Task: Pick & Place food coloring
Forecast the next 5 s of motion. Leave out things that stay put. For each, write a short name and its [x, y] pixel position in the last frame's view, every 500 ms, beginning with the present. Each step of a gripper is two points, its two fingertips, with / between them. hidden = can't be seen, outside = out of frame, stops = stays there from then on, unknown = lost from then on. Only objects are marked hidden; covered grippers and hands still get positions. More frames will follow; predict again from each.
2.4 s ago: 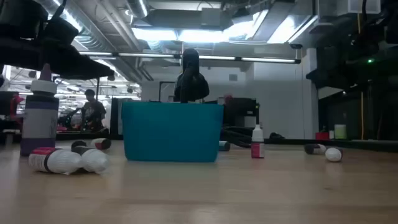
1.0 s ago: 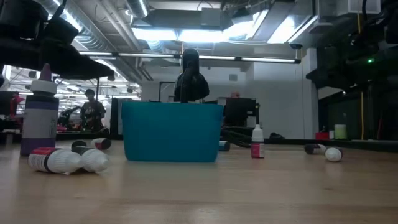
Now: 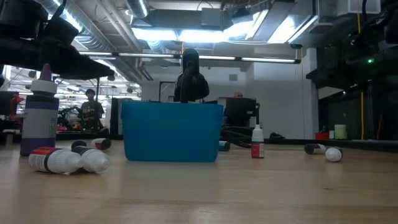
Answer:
robot's right gripper: [305, 78]/[314, 83] [305, 78]/[314, 83] [305, 77]/[314, 83] [305, 77]/[314, 83] [305, 77]/[314, 83] [302, 76]/[310, 81] [299, 72]/[300, 75] [305, 64]/[299, 70] [307, 27]/[302, 41] outside outside

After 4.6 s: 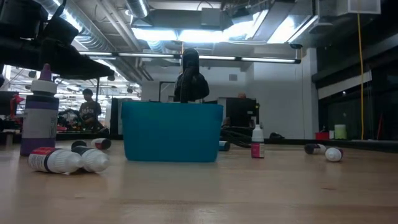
small pink food coloring bottle: [257, 142] [257, 142] [257, 142] [257, 142] [257, 142] [257, 142] [257, 142] [257, 142] [257, 142] [257, 142] [254, 128]
robot's right gripper: outside outside outside outside [232, 3]/[238, 11] [247, 43]/[243, 46] [249, 77]/[242, 81] [260, 108]/[249, 111] [267, 135]/[255, 135] [264, 137]/[253, 136] [260, 141]/[256, 140]

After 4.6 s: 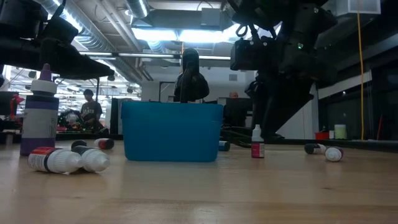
small pink food coloring bottle: [257, 142] [254, 124] [250, 106] [227, 102] [200, 101] hidden hidden hidden hidden hidden hidden
blue plastic bin: [172, 131] [172, 131] [172, 131] [172, 131] [172, 131] [172, 131] [172, 131] [172, 131] [175, 131] [187, 132] [188, 132]
robot's right gripper: [263, 137]/[254, 136] [258, 140]/[255, 139] [253, 109]/[250, 109] [231, 68]/[229, 69] [200, 97]/[199, 97] [191, 118]/[190, 118] [190, 121]/[189, 120] [193, 118]/[190, 118] [200, 121]/[197, 121] [204, 129]/[200, 129] [203, 125]/[196, 124]

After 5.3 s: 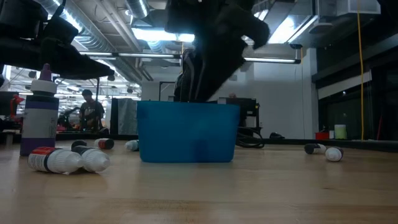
small dark food coloring bottle: [316, 149] [316, 149] [316, 149] [316, 149] [316, 149] [316, 149] [316, 149] [316, 149] [315, 149] [306, 140] [279, 106]
robot's right gripper: [199, 100]/[192, 102] [242, 61]/[234, 61] [295, 86]/[279, 83] [307, 99]/[294, 95] [322, 121]/[303, 117] [324, 140]/[306, 135] [334, 149]/[314, 145] [332, 155]/[313, 151] [328, 154]/[314, 151] [314, 148]/[310, 147] [286, 105]/[282, 104]

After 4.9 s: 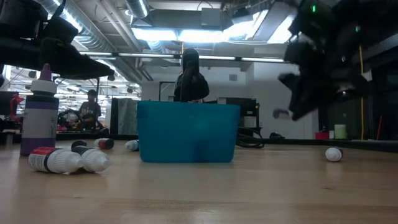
small dark food coloring bottle: [285, 114] [254, 70] [220, 50] [195, 55] [177, 64] [189, 86] hidden hidden hidden hidden hidden
blue plastic bin: [188, 132] [188, 132] [188, 132] [188, 132] [188, 132] [188, 132] [188, 132] [191, 129] [187, 119] [185, 132] [187, 131]
robot's right gripper: [289, 116]/[286, 115] [260, 68]/[257, 66] [226, 50]/[223, 50] [200, 59]/[196, 57] [185, 60]/[178, 56] [196, 80]/[189, 76] [210, 101]/[203, 98] [211, 116]/[204, 114] [207, 124]/[200, 121] [203, 116]/[195, 113] [204, 120]/[194, 116]

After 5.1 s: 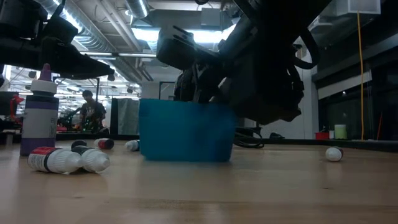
blue plastic bin: [187, 131] [188, 126] [186, 131] [190, 132] stops
robot's right gripper: [204, 120]/[194, 117] [205, 122]/[195, 119] [205, 120]/[195, 117] [207, 121]/[196, 117] [207, 122]/[197, 118] [211, 120]/[190, 113] [196, 78]/[177, 66] [215, 27]/[213, 19] [237, 17]/[245, 17] [253, 24]/[263, 29] [278, 14]/[269, 23]

